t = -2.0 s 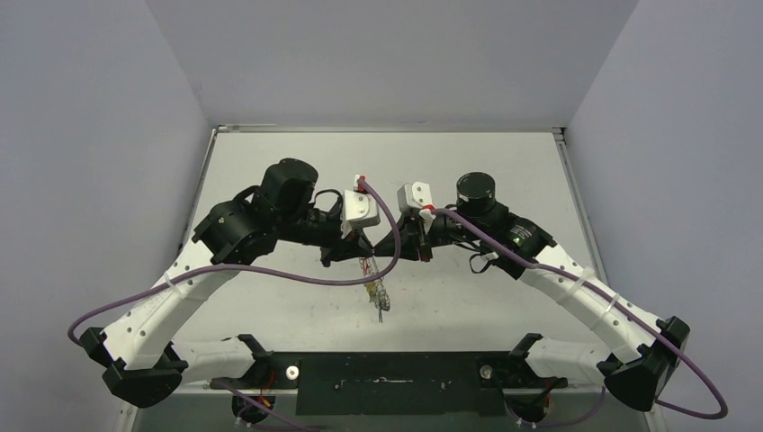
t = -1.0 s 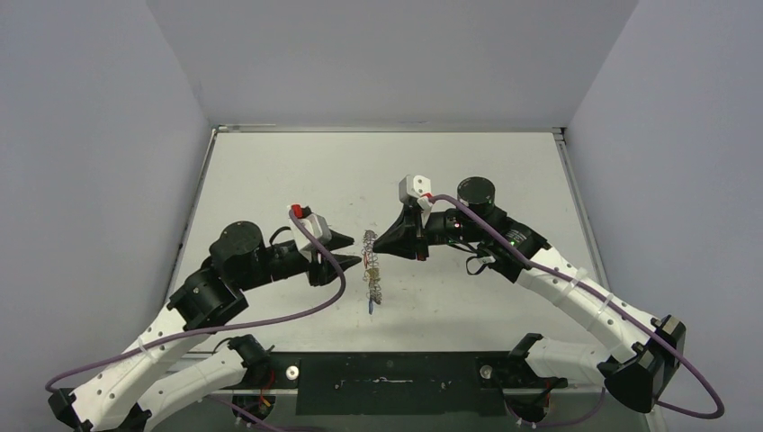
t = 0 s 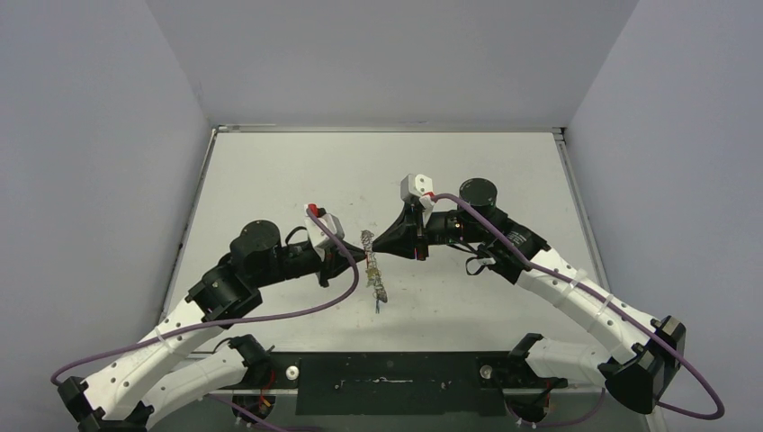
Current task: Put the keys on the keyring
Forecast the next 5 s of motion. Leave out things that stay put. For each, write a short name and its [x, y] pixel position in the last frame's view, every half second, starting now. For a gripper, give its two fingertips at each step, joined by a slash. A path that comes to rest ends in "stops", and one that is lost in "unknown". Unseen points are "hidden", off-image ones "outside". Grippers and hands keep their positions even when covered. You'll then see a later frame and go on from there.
blue tagged key: [378, 306] [392, 295] [388, 305] [387, 309] [386, 296] [370, 312] [362, 308] [358, 308] [362, 309] [382, 306] [388, 306]
robot's right gripper: [372, 247]/[372, 244] [372, 245]/[372, 241] [372, 245]/[372, 241] [372, 243]/[373, 240] [377, 248]/[377, 225] [373, 250]/[372, 238] [372, 254]/[371, 245] [370, 254]/[370, 250] [366, 247]/[365, 243] stops

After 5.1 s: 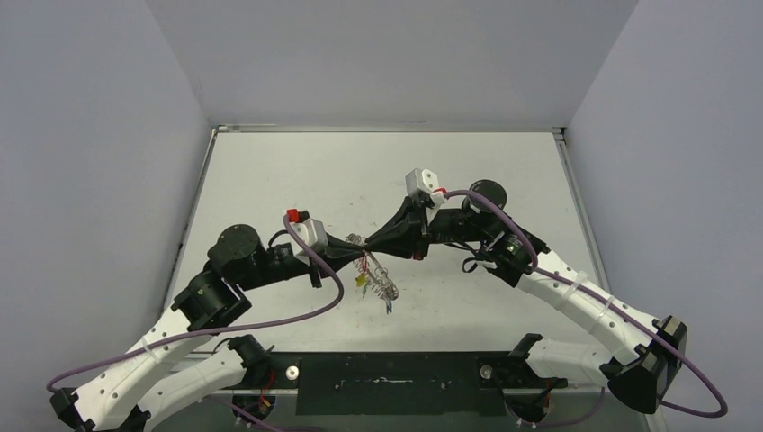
large metal keyring disc: [373, 267] [372, 263] [365, 267] [369, 266] [371, 265] [368, 264] [364, 264] [364, 265] [357, 258] [358, 259] [364, 260]
blue tagged key: [389, 306] [374, 308] [356, 306] [356, 301] [356, 299] [357, 302] [359, 304] [363, 307] [356, 301] [332, 290] [344, 293]
yellow tagged key: [361, 280] [366, 273] [362, 277] [374, 271] [379, 268] [373, 270] [366, 271] [362, 273] [357, 270] [372, 271] [378, 278]
green tagged key: [364, 290] [365, 283] [360, 288] [373, 281] [381, 277] hidden hidden hidden hidden [368, 280] [376, 286]
red tagged key: [364, 263] [368, 257] [366, 252] [367, 248] [366, 246] [363, 250] [359, 254] [358, 257] [352, 250] [355, 242] [358, 247]
robot's left gripper: [364, 248]/[365, 251] [363, 240]/[368, 252] [364, 235]/[369, 244] [371, 239]/[372, 242] [367, 239]/[368, 242] [361, 236]/[362, 240] [361, 246]/[362, 249] [361, 246]/[361, 249] [346, 239]/[353, 256] [352, 230]/[354, 235] [364, 230]/[367, 236]
robot's right gripper: [364, 246]/[364, 242] [364, 240]/[364, 236] [364, 239]/[364, 235] [364, 238]/[364, 234] [368, 246]/[368, 223] [371, 242]/[370, 223] [363, 248]/[362, 235] [360, 245]/[359, 242] [358, 237]/[358, 234] [356, 229]/[356, 225] [356, 226]/[356, 223]

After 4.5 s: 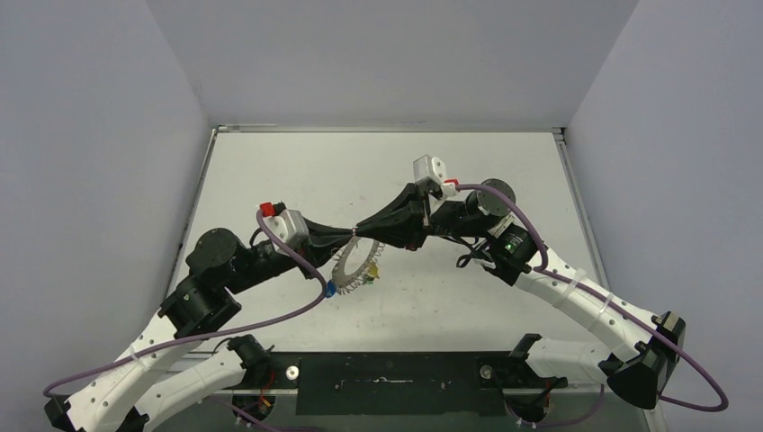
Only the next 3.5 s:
large metal keyring disc: [358, 259] [365, 260] [379, 266] [390, 272] [384, 263] stops
blue tagged key: [330, 289] [346, 293] [376, 303] [386, 293] [361, 256] [355, 247] stops
yellow tagged key: [373, 271] [378, 278] [387, 281] [404, 291] stops
green tagged key: [368, 280] [376, 286] [388, 290] [403, 299] [390, 301] stops
red tagged key: [355, 241] [359, 248] [376, 254] hidden hidden hidden hidden hidden
robot's left gripper: [354, 230]/[355, 234] [361, 228]/[366, 239] [308, 215]/[341, 246] [329, 224]/[362, 248] [288, 246]/[322, 250] [250, 256]/[285, 254] [247, 235]/[280, 234] [244, 224]/[278, 223]
robot's right gripper: [356, 229]/[356, 225] [357, 227]/[357, 223] [380, 248]/[381, 245] [393, 246]/[395, 243] [412, 220]/[441, 206] [479, 229]/[515, 229] [485, 226]/[519, 227] [487, 219]/[522, 220]

